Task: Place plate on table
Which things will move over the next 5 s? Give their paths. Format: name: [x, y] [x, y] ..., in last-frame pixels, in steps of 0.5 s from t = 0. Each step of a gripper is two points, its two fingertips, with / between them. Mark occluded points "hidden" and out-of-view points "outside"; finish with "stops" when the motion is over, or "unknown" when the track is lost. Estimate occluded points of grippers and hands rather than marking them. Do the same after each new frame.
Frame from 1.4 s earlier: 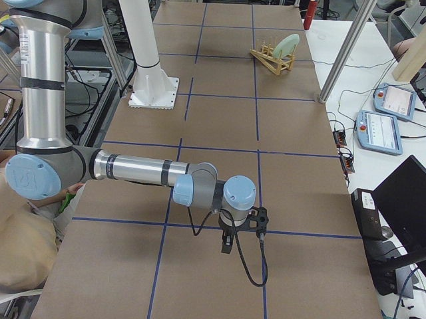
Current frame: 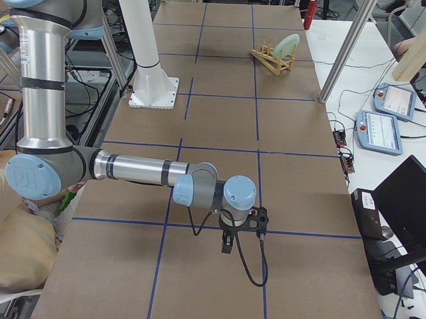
pale green plate: [286, 47] [286, 47] [286, 47] [286, 47] [286, 47] [286, 47] [286, 47] [290, 40] [290, 27] [282, 18] [250, 42]
right gripper: outside outside [281, 15]/[287, 13] [285, 23]/[291, 20] [289, 31]/[296, 27] [292, 35]/[297, 31] [293, 36]/[296, 34] [295, 30]/[298, 28] outside outside outside

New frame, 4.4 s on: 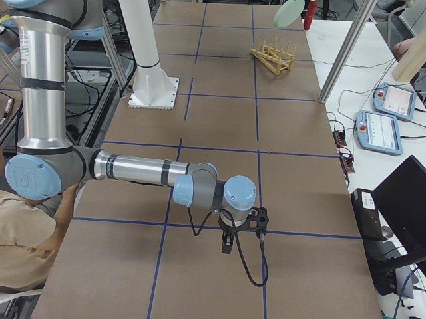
pale green plate: [289, 13] [257, 38] [226, 61] [215, 73] stops
right gripper: outside outside [238, 64]/[240, 63] [225, 80]/[228, 78] [245, 52]/[248, 49] [265, 25]/[268, 21] outside outside outside outside outside

